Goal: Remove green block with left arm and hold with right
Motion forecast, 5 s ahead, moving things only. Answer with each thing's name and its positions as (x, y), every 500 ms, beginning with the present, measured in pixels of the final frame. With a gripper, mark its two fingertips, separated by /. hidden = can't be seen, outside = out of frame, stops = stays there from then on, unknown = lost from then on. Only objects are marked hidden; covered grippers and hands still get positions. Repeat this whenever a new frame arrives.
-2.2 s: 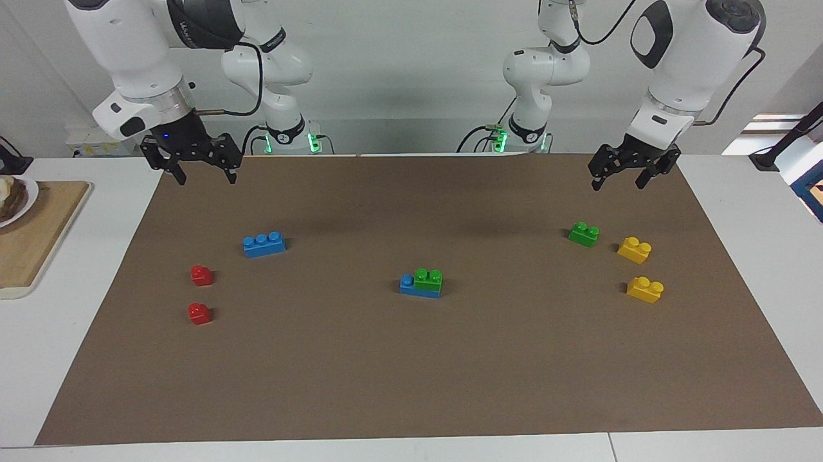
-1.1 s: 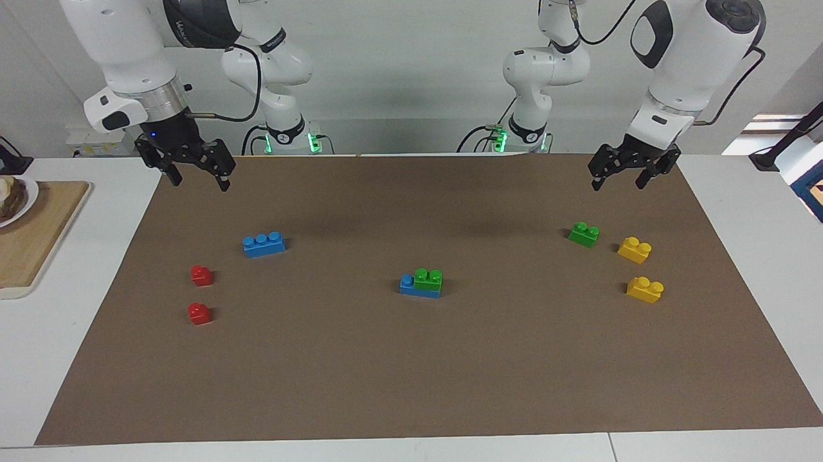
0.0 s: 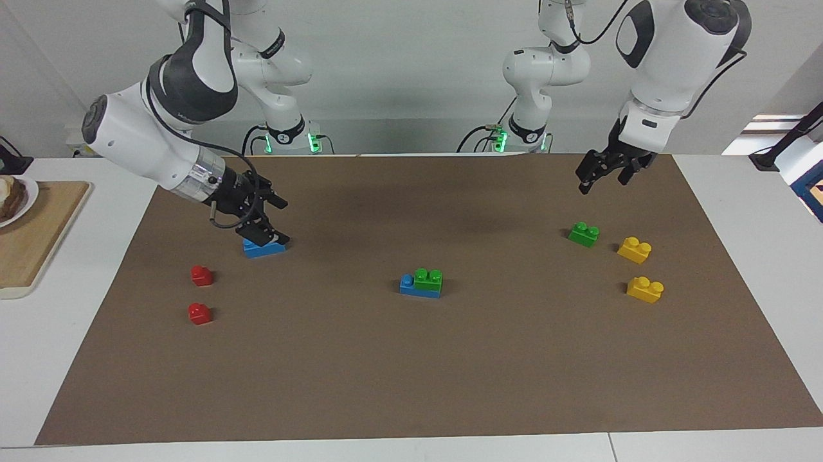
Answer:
robot's left gripper: (584, 191)/(619, 181) (531, 192)/(556, 173) (497, 216)/(502, 189) (464, 264)/(461, 233) (449, 296)/(442, 264) (439, 295)/(432, 264) (435, 294)/(428, 264) (437, 295)/(430, 265) (438, 295)/(430, 265) (438, 293)/(432, 268) (438, 287)/(436, 276)
robot's right gripper: (286, 209)/(287, 241) (340, 228)/(342, 262) (368, 244)/(371, 277) (384, 256)/(387, 288) (398, 262)/(397, 295) (403, 268)/(400, 300) (405, 273)/(402, 304) (405, 276)/(401, 305) (411, 285)/(410, 297) stops

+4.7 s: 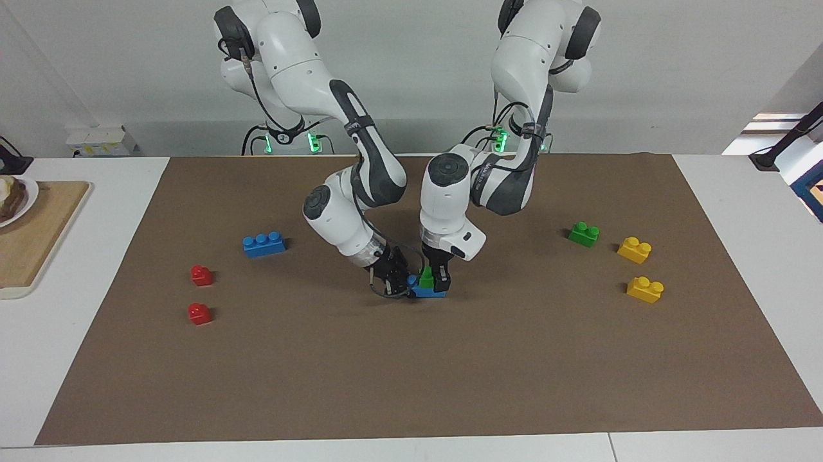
green block: (431, 278) (438, 271) (490, 255) (540, 258) (582, 261) (589, 268) (593, 276) stops
long blue block: (424, 287) (427, 287) (424, 287) (360, 295) (298, 301) (277, 296) (272, 294) stops
robot's left gripper: (438, 293)/(433, 271) (443, 284)/(440, 272) (497, 264)/(494, 252) (563, 275)/(562, 263) (586, 272)/(589, 262) (592, 280)/(595, 270) (597, 287)/(600, 277) (596, 290)/(600, 280) (595, 294)/(602, 273) (611, 286)/(631, 265) (627, 251)/(661, 240)
robot's right gripper: (412, 285)/(412, 296) (414, 285)/(414, 296) (411, 286)/(411, 297) (354, 298)/(353, 311) (283, 301)/(282, 314) (265, 296)/(264, 308) (259, 294)/(259, 305) (257, 293)/(256, 304) (262, 284)/(262, 309) (238, 272)/(249, 299) (224, 258)/(254, 272)

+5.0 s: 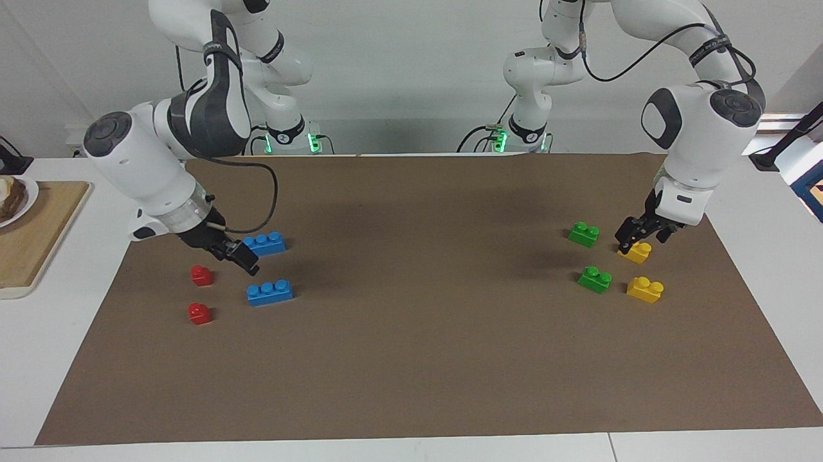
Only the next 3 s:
robot's left gripper: (627, 251)/(661, 240) (625, 209)/(664, 201) (623, 194)/(665, 188) (624, 185)/(665, 180) stops
robot's right gripper: (224, 258)/(254, 272) (209, 225)/(251, 223) (202, 207)/(246, 203) (195, 199)/(240, 196) stops

